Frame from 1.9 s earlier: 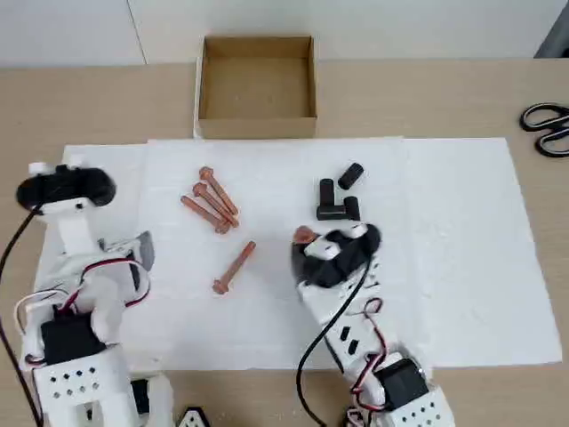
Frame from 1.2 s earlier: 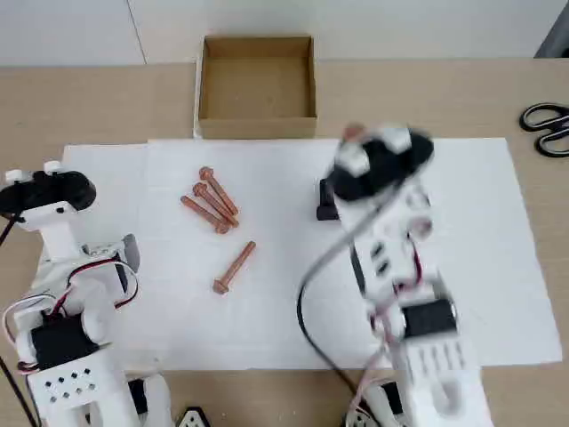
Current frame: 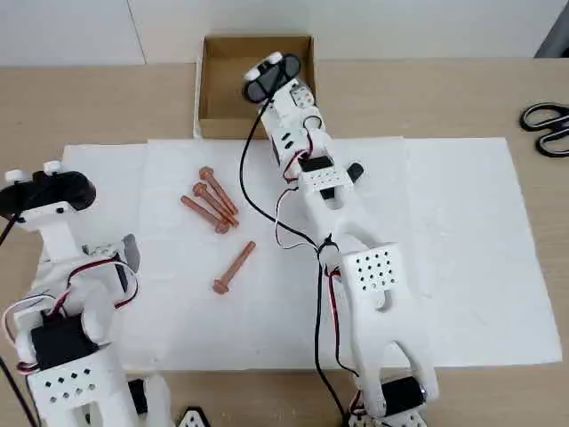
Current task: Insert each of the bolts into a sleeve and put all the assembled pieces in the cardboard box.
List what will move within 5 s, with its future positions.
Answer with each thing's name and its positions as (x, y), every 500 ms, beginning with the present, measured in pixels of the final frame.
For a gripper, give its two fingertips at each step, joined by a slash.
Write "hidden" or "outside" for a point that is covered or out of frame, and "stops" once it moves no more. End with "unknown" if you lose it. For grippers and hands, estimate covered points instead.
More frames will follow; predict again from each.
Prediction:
left gripper: (87, 244)/(132, 235) (104, 239)/(151, 233) (104, 239)/(151, 233) (105, 241)/(152, 235) (107, 242)/(154, 237) (110, 243)/(157, 239) (118, 245)/(166, 243) (123, 244)/(169, 242) stops
right gripper: (281, 83)/(265, 92) (307, 66)/(264, 96) (327, 2)/(281, 20) (375, 67)/(318, 91) (424, 132)/(355, 163) (458, 191)/(385, 223) (434, 221)/(386, 232) (417, 222)/(378, 222) (430, 221)/(397, 213) (378, 205)/(344, 201) (372, 210)/(340, 207)

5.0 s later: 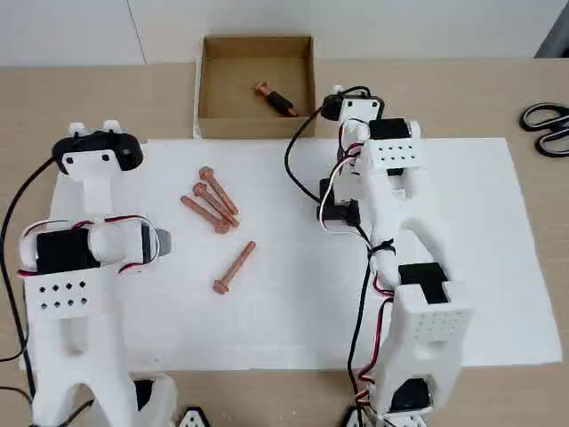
black sleeve: (352, 211) (352, 211) (355, 211) (361, 212) (376, 216) (385, 218) (384, 220) (383, 221) (396, 196) (404, 214) (404, 214)
black sleeve: (331, 213) (328, 212) (328, 231) (328, 251) stops
left gripper: (124, 243)/(171, 239) (124, 243)/(171, 239) (124, 243)/(171, 239) (124, 243)/(171, 239) (124, 243)/(171, 239) (124, 243)/(171, 239) (124, 243)/(171, 239) (124, 243)/(171, 239) (140, 236)/(184, 237) (189, 192)/(231, 187) (184, 197)/(218, 179)
right gripper: (372, 210)/(340, 207) (369, 211)/(339, 208) (367, 212)/(343, 209) (369, 213)/(351, 210) (385, 217)/(367, 213) (394, 219)/(376, 216) (393, 220)/(374, 217) (392, 222)/(373, 219) (405, 197)/(386, 194) (413, 216)/(394, 213) (413, 216)/(394, 213)

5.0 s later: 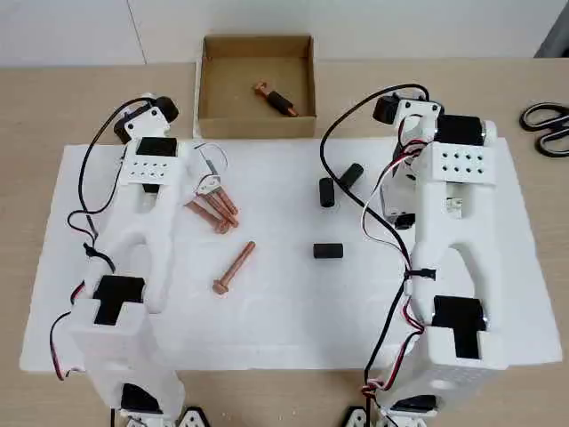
copper bolt: (215, 205) (212, 207) (209, 210) (208, 212) (211, 214) (215, 218) (211, 181) (188, 156) (196, 157) (215, 159) (251, 159)
copper bolt: (205, 214) (189, 222) (173, 230) (160, 236) stops
black sleeve: (404, 214) (404, 214) (404, 214) (404, 214) (404, 214) (404, 214) (406, 210) (443, 164) (427, 201) (391, 227) (327, 237)
left gripper: (184, 197)/(218, 179) (185, 201)/(216, 183) (187, 205)/(213, 188) (188, 208)/(212, 192) (194, 208)/(213, 196) (199, 210)/(216, 201) (196, 167)/(212, 161) (174, 140)/(194, 135) (184, 151)/(205, 148) (205, 157)/(226, 155) (241, 154)/(261, 153)
right gripper: (413, 216)/(394, 213) (413, 216)/(394, 213) (413, 216)/(394, 213) (413, 216)/(394, 213) (413, 216)/(394, 213) (413, 216)/(394, 213) (416, 212)/(397, 208) (455, 173)/(430, 173) (438, 208)/(414, 208) (402, 231)/(379, 233) (337, 237)/(317, 243)

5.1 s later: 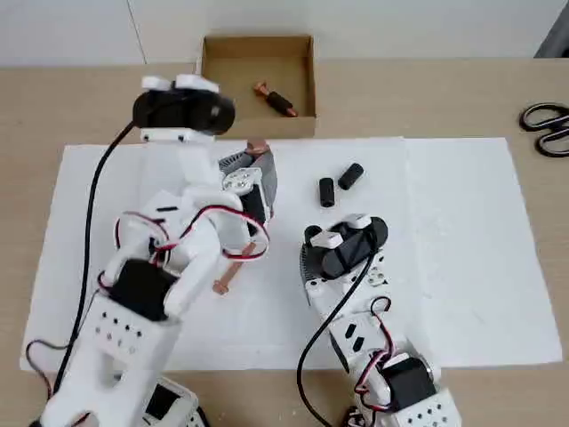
copper bolt: (258, 159) (272, 168) (286, 180) (292, 194) (296, 207) (299, 223) (299, 234) (298, 242) (321, 238) hidden hidden
black sleeve: (314, 238) (305, 241) (299, 243) hidden hidden (299, 243) (299, 243) (299, 244) (321, 239) hidden hidden
left gripper: (248, 153)/(268, 152) (262, 163)/(282, 163) (277, 176)/(296, 176) (282, 188)/(302, 189) (287, 201)/(307, 202) (290, 217)/(309, 221) (289, 229)/(315, 239) (285, 232)/(327, 251) (240, 228)/(298, 246) (163, 239)/(230, 247) (129, 253)/(197, 255)
right gripper: (324, 238)/(304, 246) (315, 241)/(296, 248) (309, 244)/(289, 251) (307, 244)/(288, 251) (308, 244)/(288, 251) (309, 244)/(289, 251) (309, 244)/(289, 251) (309, 244)/(289, 251) (330, 239)/(310, 246) (403, 194)/(380, 197) (402, 120)/(379, 122)

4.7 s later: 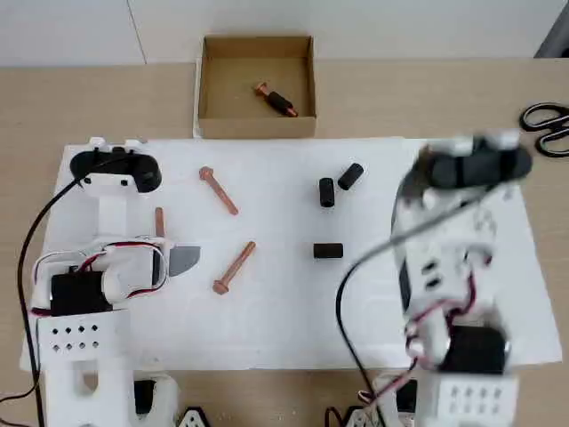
copper bolt: (276, 100) (276, 100) (276, 100) (276, 100) (273, 101) (254, 110) stops
black sleeve: (279, 102) (279, 102) (279, 102) (278, 103) (276, 104) (260, 113) stops
copper bolt: hidden hidden hidden hidden hidden (277, 85) (283, 85) (293, 85) (298, 86) stops
black sleeve: hidden hidden hidden hidden hidden (277, 89) (282, 88) (292, 89) (297, 90) stops
left gripper: (132, 248)/(200, 252) (127, 255)/(196, 258) (125, 260)/(193, 262) stops
right gripper: (442, 166)/(417, 167) (375, 90)/(353, 92) (329, 50)/(310, 54) (316, 66)/(297, 70) (311, 76)/(285, 80) (334, 29)/(284, 36) (365, 0)/(309, 0) (416, 20)/(354, 22) (439, 79)/(379, 83) (414, 181)/(369, 185) (380, 230)/(348, 239)

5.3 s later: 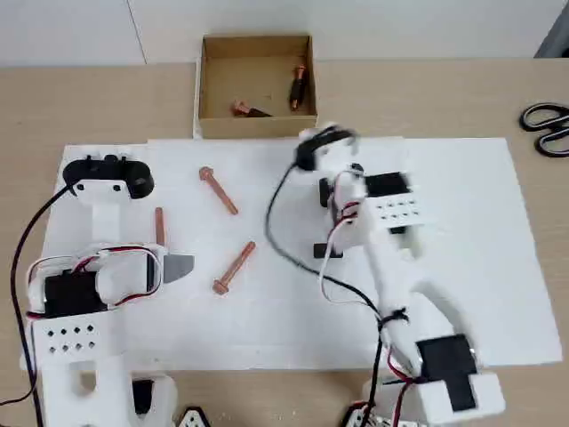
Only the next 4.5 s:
black sleeve: (328, 251) hidden hidden hidden hidden (365, 242) (365, 242) (364, 241) (368, 239) (396, 230)
left gripper: (125, 260)/(194, 261) (126, 261)/(195, 262) (126, 261)/(195, 262) (126, 261)/(195, 262) (126, 261)/(195, 262) (126, 261)/(195, 262) (126, 261)/(195, 262) (126, 261)/(195, 262) (126, 257)/(194, 257) (125, 238)/(192, 236)
right gripper: (358, 230)/(333, 246) (343, 243)/(326, 268) (331, 244)/(319, 270) (328, 242)/(320, 262) (344, 239)/(334, 255) (364, 235)/(350, 248) (372, 234)/(356, 244) (371, 233)/(355, 244) (375, 232)/(359, 242) (403, 224)/(385, 232)

